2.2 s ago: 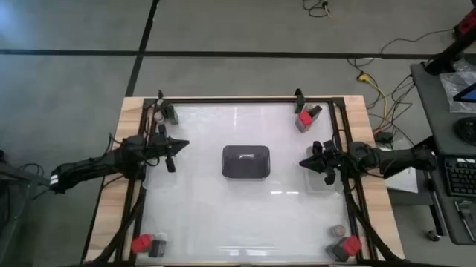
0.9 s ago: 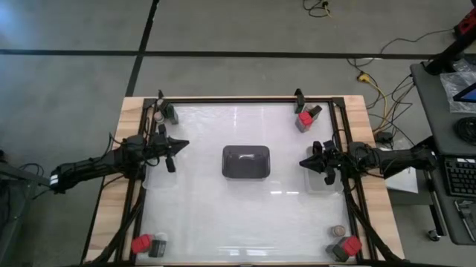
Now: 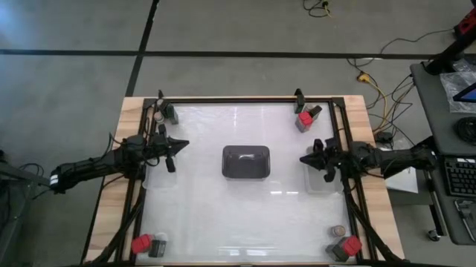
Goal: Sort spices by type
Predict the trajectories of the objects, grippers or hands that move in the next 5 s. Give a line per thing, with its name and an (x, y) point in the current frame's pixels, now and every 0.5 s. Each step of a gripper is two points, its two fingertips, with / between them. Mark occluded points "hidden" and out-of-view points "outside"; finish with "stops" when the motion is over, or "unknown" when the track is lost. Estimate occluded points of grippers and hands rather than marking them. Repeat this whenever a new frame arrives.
red-lidded spice jar: (303, 122) (303, 122) (303, 122) (303, 122) (303, 122) (303, 122) (303, 121) (300, 126) (295, 142) hidden (316, 156)
robot's right gripper: (298, 160)/(298, 160) (298, 142)/(298, 142) (302, 129)/(310, 126) (299, 127)/(315, 123) (297, 123)/(312, 118) (292, 122)/(306, 118) (295, 121)/(303, 118) (288, 123)/(296, 121) (303, 152)/(312, 150) (316, 156)/(326, 156) (311, 157)/(320, 158)

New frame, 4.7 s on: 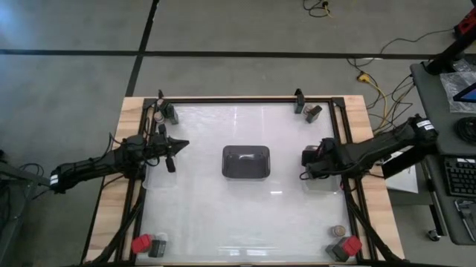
robot's right gripper: (313, 157)/(324, 158) (309, 157)/(320, 159) (309, 156)/(320, 157) (306, 155)/(320, 155) (299, 151)/(312, 148) (310, 211)/(319, 202) (346, 243)/(350, 225) (355, 252)/(351, 231) (362, 255)/(354, 234) (360, 255)/(351, 235) (359, 256)/(350, 238)

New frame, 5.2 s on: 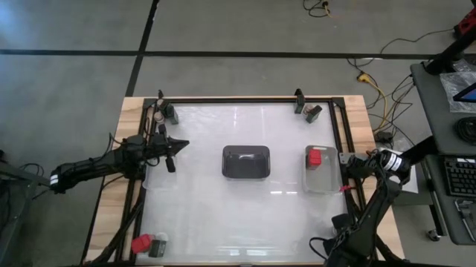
robot's right gripper: (358, 254)/(351, 238) (354, 250)/(348, 237) (336, 243)/(333, 230) (309, 231)/(307, 218) (298, 230)/(297, 216) (298, 228)/(297, 216) (293, 207)/(296, 196) (313, 172)/(323, 170) (320, 171)/(330, 171) (315, 173)/(326, 173) (315, 173)/(326, 173)

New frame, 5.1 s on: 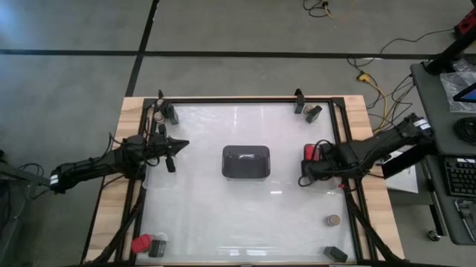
robot's right gripper: (314, 172)/(325, 173) (313, 173)/(323, 173) (311, 174)/(322, 174) (310, 173)/(322, 173) (307, 173)/(320, 173) (306, 171)/(318, 171) (305, 170)/(317, 170) (303, 163)/(317, 163) (271, 151)/(281, 143) (245, 160)/(251, 147) (242, 192)/(244, 178)

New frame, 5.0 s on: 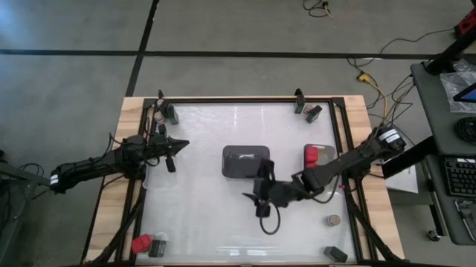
robot's left gripper: (189, 142)/(189, 142) (189, 140)/(189, 140) (184, 136)/(184, 136) (184, 138)/(184, 138) (190, 155)/(190, 155) (184, 180)/(184, 180) (170, 215)/(170, 215) (144, 228)/(145, 229) (138, 238)/(142, 248) (134, 235)/(140, 250) (136, 237)/(141, 253)
robot's right gripper: (242, 192)/(244, 178) (244, 200)/(246, 187) (246, 203)/(247, 190) (250, 214)/(251, 201) (251, 212)/(252, 199) (255, 215)/(256, 201) (253, 212)/(255, 199) (255, 212)/(256, 199) (258, 206)/(259, 193) (257, 205)/(259, 192) (255, 202)/(258, 189)

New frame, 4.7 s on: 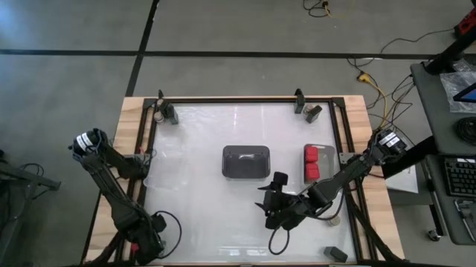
red-lidded spice jar: (143, 243) (143, 243) hidden hidden hidden hidden hidden hidden (207, 203) stops
robot's left gripper: (135, 237)/(141, 252) (137, 236)/(141, 251) (137, 229)/(140, 240) (151, 211)/(154, 222) (184, 202)/(186, 213) (198, 198)/(199, 208) (203, 197)/(202, 208) (207, 196)/(206, 209) (201, 193)/(199, 208) (195, 192)/(193, 208) (200, 191)/(199, 206)
robot's right gripper: (256, 202)/(258, 190) (255, 202)/(258, 189) (255, 202)/(258, 190) (256, 202)/(258, 189) (255, 202)/(258, 190) (255, 202)/(257, 190) (255, 204)/(257, 191) (257, 207)/(258, 195) (244, 211)/(245, 198) (219, 217)/(221, 197) (205, 212)/(207, 194)

